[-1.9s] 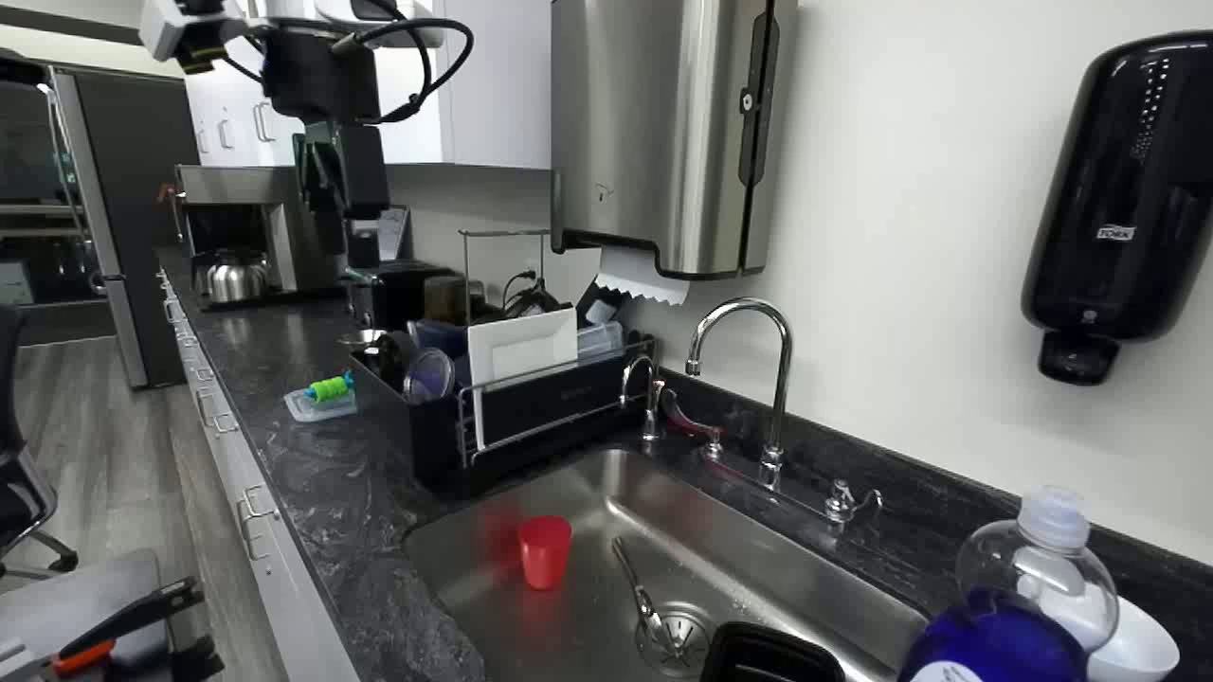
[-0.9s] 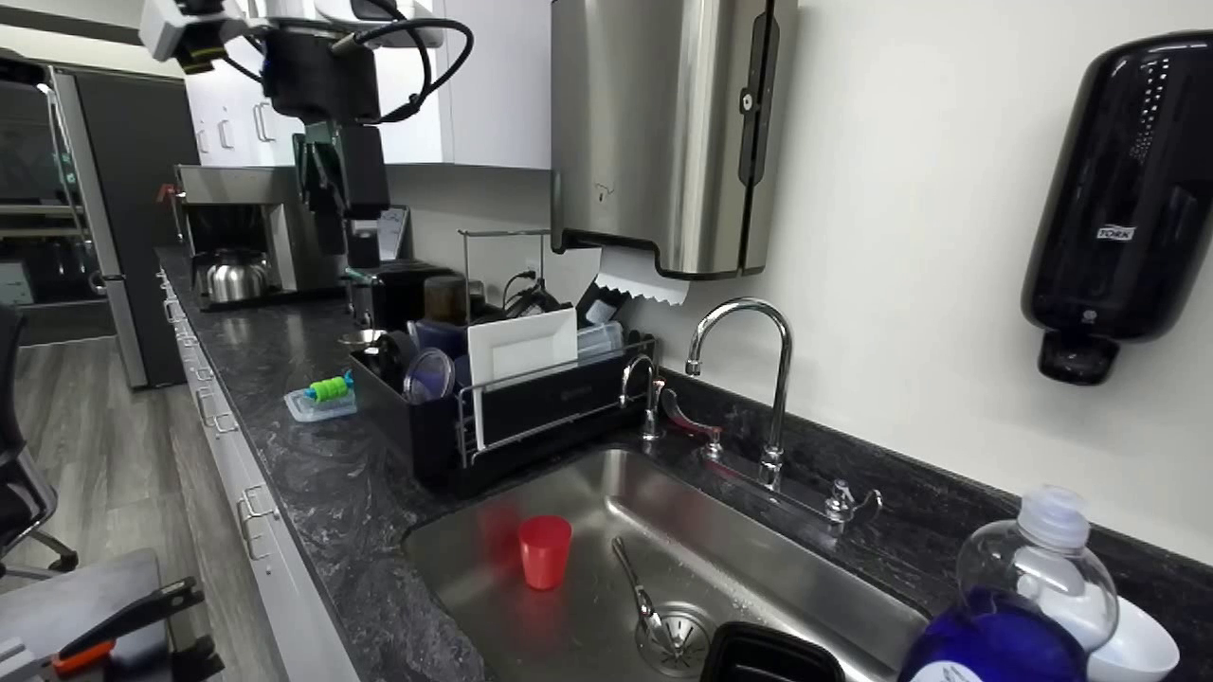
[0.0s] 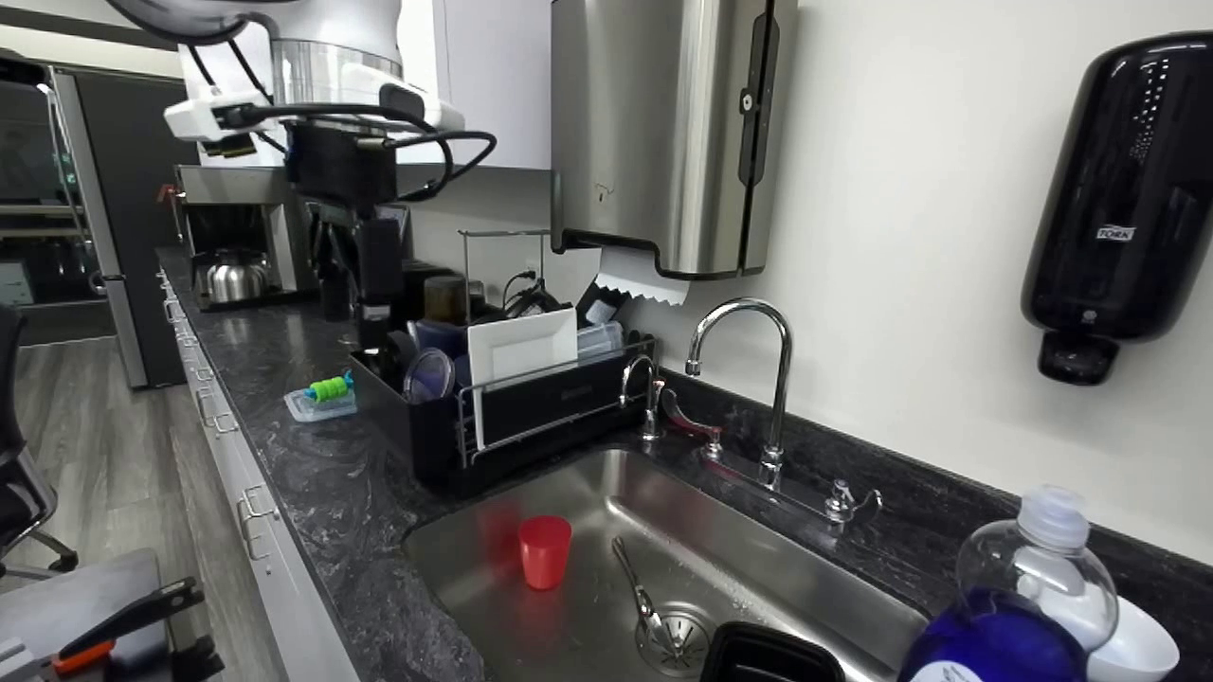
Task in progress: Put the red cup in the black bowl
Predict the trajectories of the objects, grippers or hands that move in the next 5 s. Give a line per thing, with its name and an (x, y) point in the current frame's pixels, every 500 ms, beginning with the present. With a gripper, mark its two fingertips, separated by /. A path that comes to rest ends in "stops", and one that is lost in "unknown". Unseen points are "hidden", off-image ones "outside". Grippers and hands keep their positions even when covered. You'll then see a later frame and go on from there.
gripper: (380, 344)/(343, 321) (435, 427)/(397, 395) (475, 476)/(435, 442) (498, 480)/(458, 446) (487, 512)/(445, 474) (504, 547)/(459, 507) (540, 570)/(496, 532) (573, 555)/(534, 520) (584, 556)/(545, 521) (584, 556)/(545, 521) (580, 570)/(541, 534)

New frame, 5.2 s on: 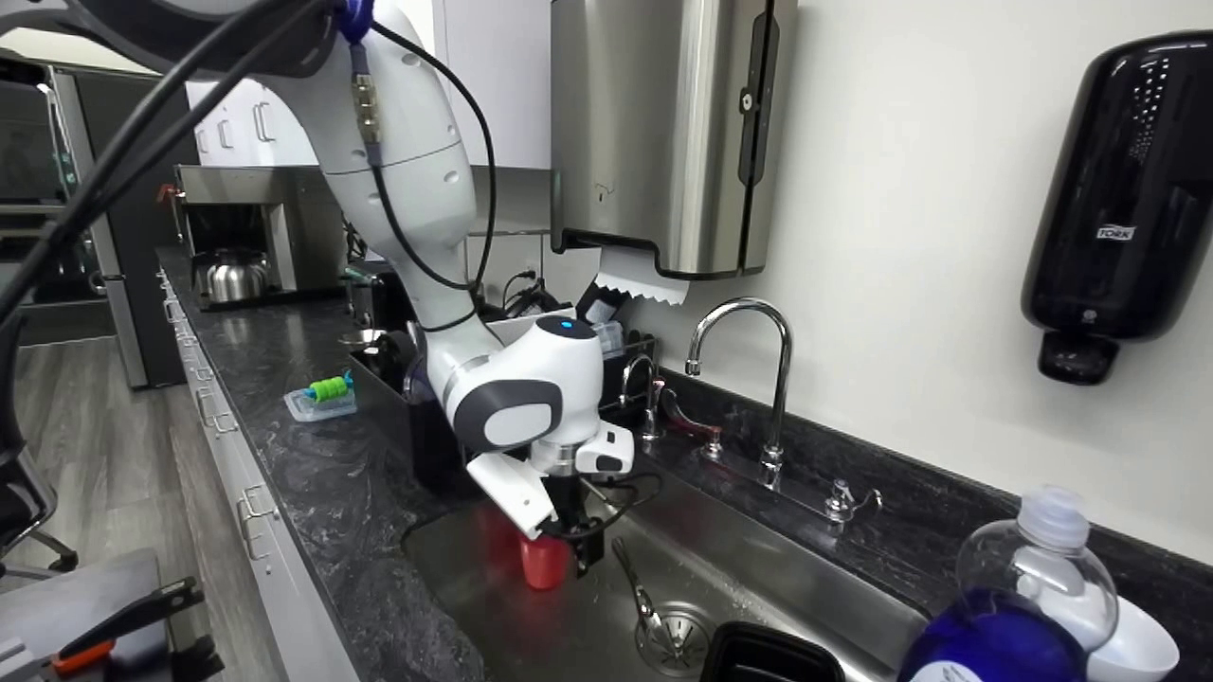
red plastic cup: (544, 551) (544, 551) (546, 553) (552, 554) (559, 545) (565, 536) (571, 530) (604, 538) (617, 541) (625, 543) (662, 547)
gripper: (582, 571)/(544, 535) (587, 571)/(550, 535) (582, 575)/(559, 553) (571, 568)/(569, 565) (579, 553)/(578, 551) (587, 542)/(585, 540) (590, 534)/(588, 532) (624, 543)/(622, 542) (652, 554)/(650, 552) (651, 553)/(649, 552) (667, 550)/(665, 548)

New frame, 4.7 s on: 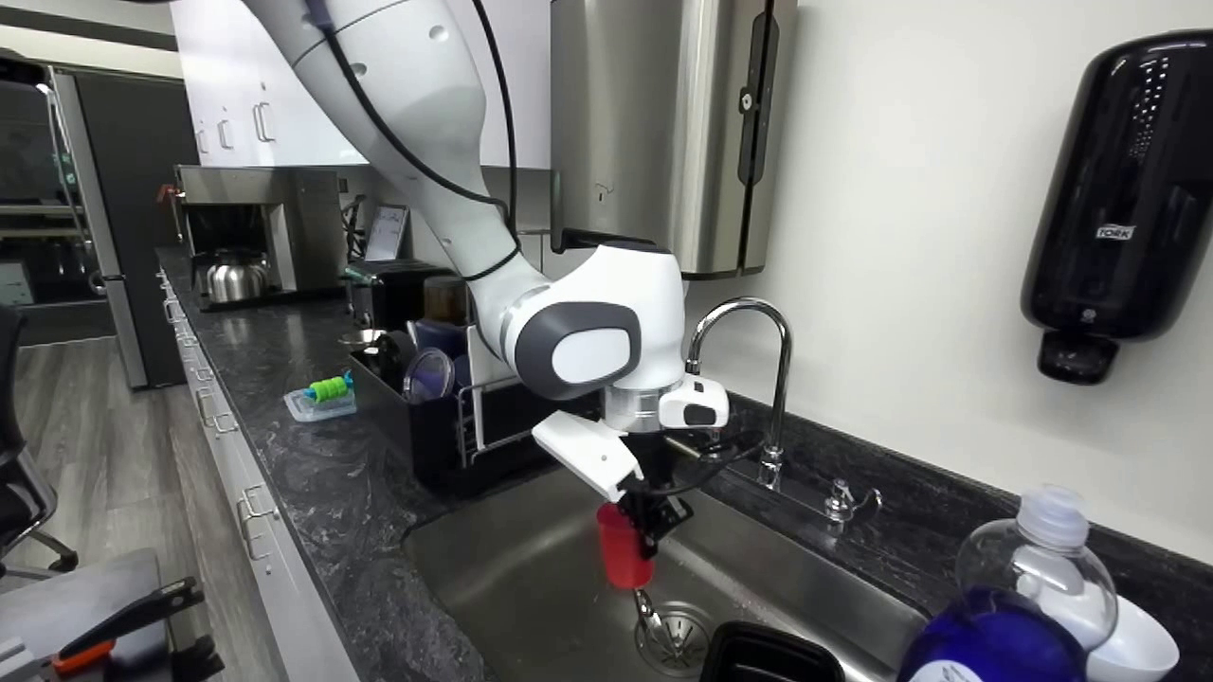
red plastic cup: (627, 544) (679, 549) (730, 568) (765, 603) (773, 648) (773, 672) hidden hidden (775, 674) stops
gripper: (651, 553)/(649, 551) (691, 551)/(688, 550) (753, 578)/(751, 577) (795, 619)/(792, 617) (800, 659)/(797, 656) outside outside outside outside/(778, 672) outside/(769, 632) (823, 655)/(771, 591)

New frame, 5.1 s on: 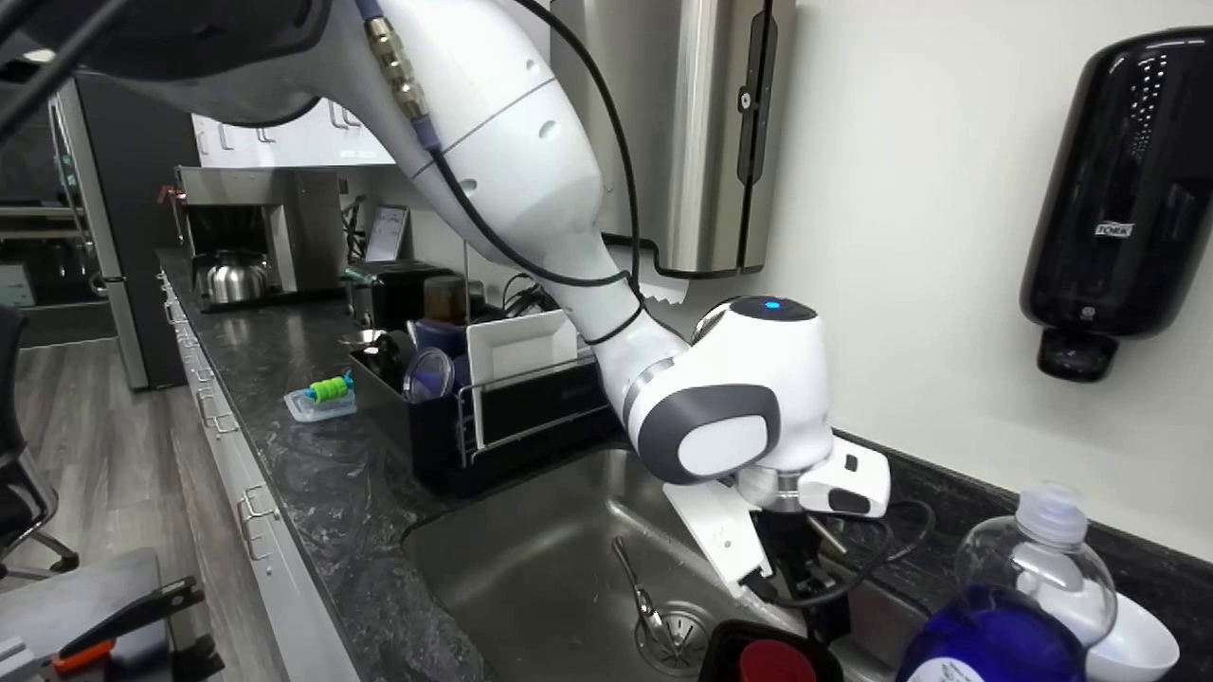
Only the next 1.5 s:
gripper: (821, 643)/(770, 581) (812, 614)/(758, 556) (794, 587)/(738, 534) (765, 559)/(709, 511)

